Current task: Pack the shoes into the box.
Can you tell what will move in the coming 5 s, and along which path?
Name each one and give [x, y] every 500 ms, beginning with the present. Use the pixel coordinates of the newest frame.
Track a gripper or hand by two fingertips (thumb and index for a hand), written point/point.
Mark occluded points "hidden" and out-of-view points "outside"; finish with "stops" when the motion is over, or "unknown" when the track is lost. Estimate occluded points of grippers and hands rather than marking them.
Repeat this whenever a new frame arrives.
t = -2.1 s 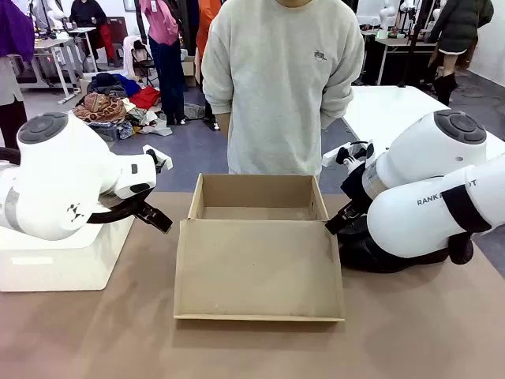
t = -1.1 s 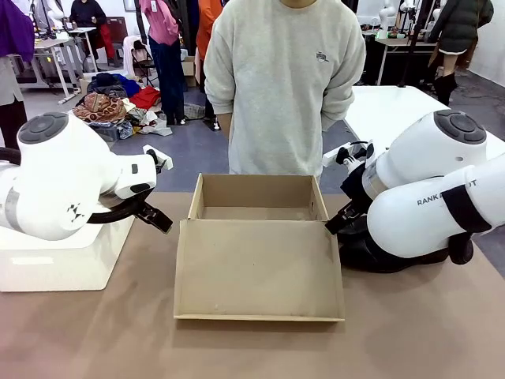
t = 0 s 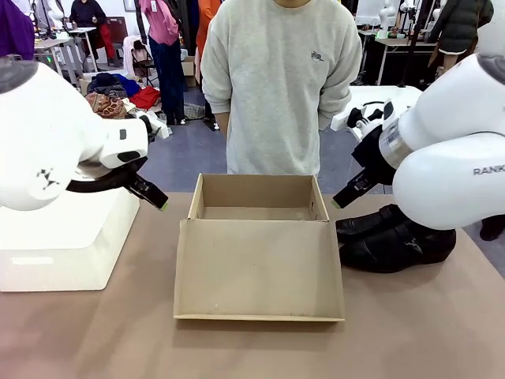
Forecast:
white tissue paper: [60, 208] [60, 208] [60, 208] [60, 208] [60, 208] [60, 208] [60, 208] [107, 172] [154, 137] [201, 101] [230, 103]
hand on the right: outside outside outside outside outside outside outside outside outside [239, 111]/[241, 129] [262, 111]/[262, 124]
robot's left gripper: [164, 209]/[135, 192] [156, 193]/[129, 172] [144, 169]/[127, 144] [142, 156]/[128, 132] stops
robot's right gripper: [364, 184]/[337, 204] [363, 174]/[337, 197] [361, 152]/[342, 178] [358, 141]/[349, 168] [361, 140]/[356, 166] [361, 142]/[355, 167] [365, 138]/[359, 164] [392, 123]/[393, 150] [425, 113]/[430, 141] [432, 130]/[437, 153] [431, 139]/[435, 161]

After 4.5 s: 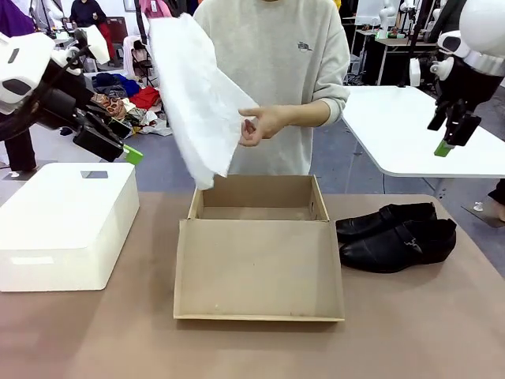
white tissue paper: [201, 101] [230, 103] [259, 106] [273, 115] [264, 134] [264, 219] [265, 250] [260, 251] [260, 246] stops
hand on the left: outside outside outside [210, 49]/[220, 55] [193, 74]/[199, 80] [202, 156]/[202, 172] [214, 165]/[207, 181] [231, 195]/[222, 213] [249, 252]/[240, 278] [243, 257]/[236, 284] [237, 190]/[232, 208]
hand on the right: [239, 111]/[241, 129] [262, 111]/[262, 124] [286, 111]/[283, 120] [304, 102]/[299, 107] [314, 79]/[308, 81] [309, 158]/[304, 168] [290, 164]/[288, 175] [262, 178]/[261, 188] [236, 202]/[235, 212] [220, 207]/[217, 217] [259, 175]/[258, 192]
robot's right gripper: [432, 130]/[437, 153] [431, 139]/[435, 161] [431, 138]/[435, 160] [427, 150]/[434, 171] [423, 160]/[431, 180] [415, 166]/[421, 186] [416, 166]/[422, 186] [413, 178]/[419, 197] [411, 186]/[416, 204] [408, 190]/[413, 208] [406, 197]/[412, 215]

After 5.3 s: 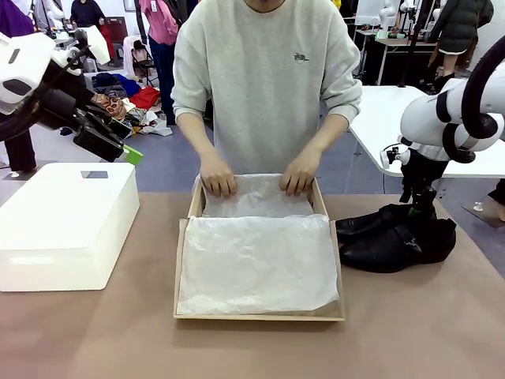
black leather shoe: [387, 222] [387, 221] [385, 219] [386, 197] [382, 172] [351, 171] [340, 175] [336, 177] [335, 177] [301, 163] [273, 176]
hand on the left: [234, 180]/[234, 193] [235, 134]/[231, 146] [228, 160]/[222, 169] [226, 170]/[220, 180] outside outside outside outside outside outside outside
hand on the right: [283, 178]/[282, 189] [293, 152]/[291, 161] [320, 179]/[322, 185] [325, 185]/[328, 191] outside outside outside outside outside outside outside
robot's right gripper: [405, 202]/[412, 217] [407, 210]/[410, 217] [409, 213]/[409, 214] [412, 195]/[412, 195] [414, 167]/[414, 167] [385, 163]/[385, 163] [368, 167]/[368, 168] [368, 169]/[368, 170] [367, 169]/[367, 170] [338, 155]/[338, 155] [306, 164]/[306, 165]

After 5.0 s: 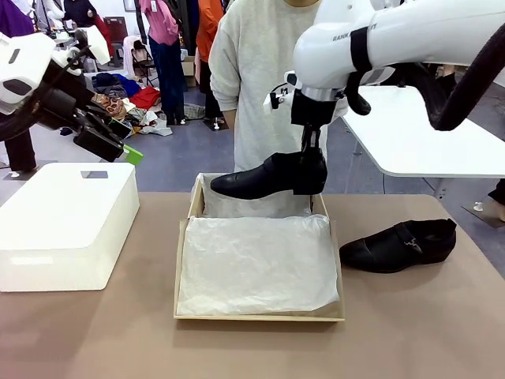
black leather shoe: [273, 176] [262, 191] [262, 202] [263, 208] [264, 219] [264, 219] [264, 219] [264, 219] [264, 219] [264, 219] [261, 202]
hand on the left: outside outside outside outside outside outside outside outside [227, 173]/[222, 183] [236, 161]/[234, 173] [239, 168]/[241, 183]
hand on the right: outside outside outside outside outside outside outside [326, 188]/[330, 193] [306, 161]/[309, 170] [288, 181]/[288, 193] [275, 188]/[280, 204]
robot's right gripper: [306, 164]/[306, 165] [294, 178]/[294, 179] [293, 192]/[293, 193] [293, 200]/[292, 201] [293, 194]/[292, 204] [294, 171]/[293, 190] [302, 164]/[301, 183] [329, 136]/[329, 156] [369, 132]/[376, 155] [402, 153]/[411, 177] [406, 164]/[416, 188]

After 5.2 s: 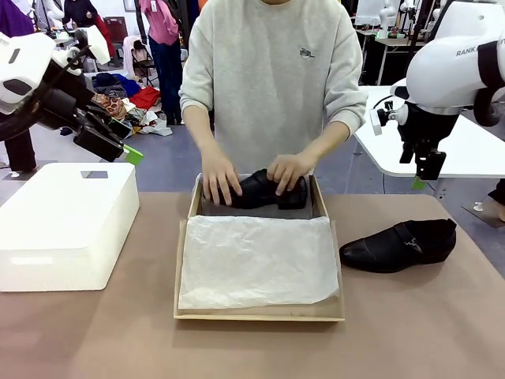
white tissue paper: [258, 242] [258, 242] [258, 242] [258, 239] [258, 233] [258, 229] [258, 232] [258, 249] stops
black leather shoe: [259, 191] [259, 200] [259, 204] [259, 205] [259, 205] [259, 205] [259, 205] [259, 205] [259, 205] [259, 205] hidden
hand on the left: [238, 178]/[241, 194] [241, 188]/[246, 205] [244, 189]/[249, 209] [235, 182]/[238, 201] [219, 170]/[218, 185] [209, 156]/[205, 170] [222, 146]/[216, 169] [244, 183]/[233, 194] [254, 189]/[238, 216] [252, 180]/[239, 201] [242, 129]/[239, 136]
hand on the right: [269, 175]/[278, 193] [268, 204]/[280, 213] [271, 214]/[282, 219] [279, 198]/[288, 203] [289, 168]/[297, 174] [300, 144]/[307, 151] [301, 148]/[307, 160] [270, 185]/[262, 194] [269, 205]/[280, 220] [276, 196]/[283, 212] [309, 148]/[315, 155]
robot's right gripper: [406, 164]/[416, 187] [406, 164]/[416, 188] [424, 176]/[434, 200] [424, 194]/[434, 218] [422, 207]/[432, 230] [422, 212]/[432, 236] [416, 215]/[427, 238] [416, 223]/[425, 241] [420, 231]/[423, 238] [422, 235]/[423, 236] [425, 234]/[426, 235]

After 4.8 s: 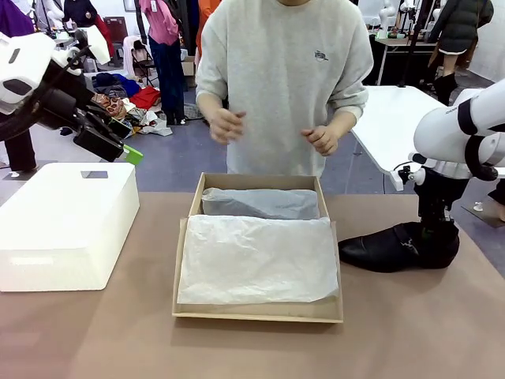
black leather shoe with metal buckle: [402, 248] [410, 225] [411, 209] [408, 198] [406, 186] [391, 175] [369, 163] [350, 158] [348, 159] [327, 160] [299, 160]
hand on the left: [245, 114]/[242, 124] [237, 151]/[233, 154] outside outside outside outside outside outside outside outside outside
hand on the right: [302, 132]/[309, 140] [319, 172]/[324, 179] outside outside outside outside outside outside outside outside outside
robot's right gripper: [423, 237]/[424, 238] [434, 220]/[434, 221] [444, 194]/[444, 194] [435, 182]/[435, 183] [438, 185]/[437, 186] [425, 166]/[424, 166] [400, 163]/[398, 163] [369, 160]/[367, 160] [372, 163]/[370, 163] [356, 159]/[354, 159] [317, 162]/[315, 161]

